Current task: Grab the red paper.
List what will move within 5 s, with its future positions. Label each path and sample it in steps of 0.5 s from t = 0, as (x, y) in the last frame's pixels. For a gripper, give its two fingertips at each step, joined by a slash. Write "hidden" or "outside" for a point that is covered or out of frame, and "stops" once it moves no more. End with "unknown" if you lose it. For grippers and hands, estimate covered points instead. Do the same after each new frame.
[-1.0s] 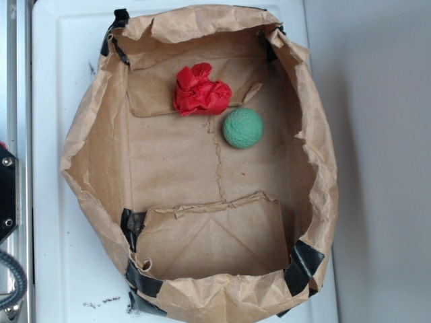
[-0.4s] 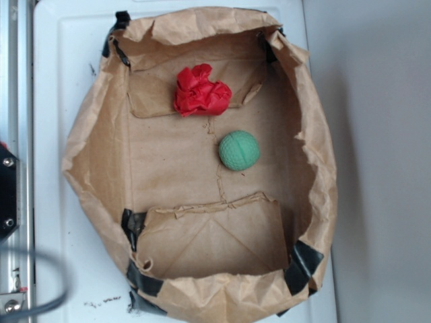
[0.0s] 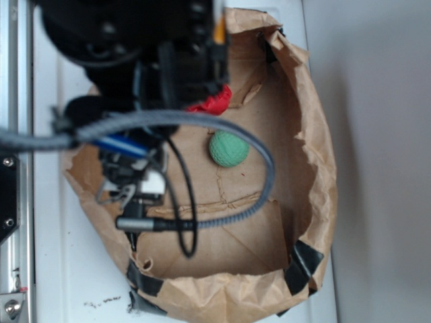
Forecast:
robot gripper: (128, 84)/(192, 87) (142, 77)/(206, 84) (166, 72)/(225, 86) (188, 65)/(241, 88) (187, 54)/(238, 75) (189, 56)/(239, 76) (201, 64)/(248, 79) (193, 70)/(241, 90) (184, 63)/(236, 85) (170, 60)/(222, 85) (182, 53)/(233, 77)

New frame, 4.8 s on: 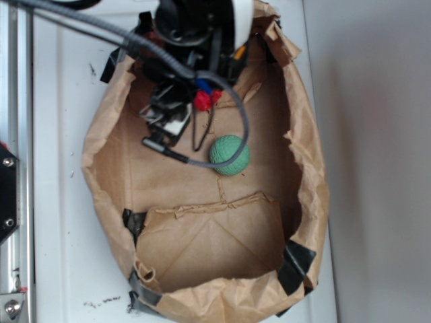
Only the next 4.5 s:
crumpled red paper: (195, 85) (194, 85) (193, 85) (188, 82) (180, 78) (175, 74) (185, 77) (185, 75) (184, 72) (184, 71)
robot gripper: (171, 59)/(222, 83) (191, 48)/(240, 72) (177, 53)/(224, 79) (173, 49)/(220, 75) (176, 39)/(225, 62) (178, 30)/(229, 51) (184, 40)/(232, 64) (180, 57)/(227, 81) (185, 66)/(230, 90) (191, 71)/(234, 94)

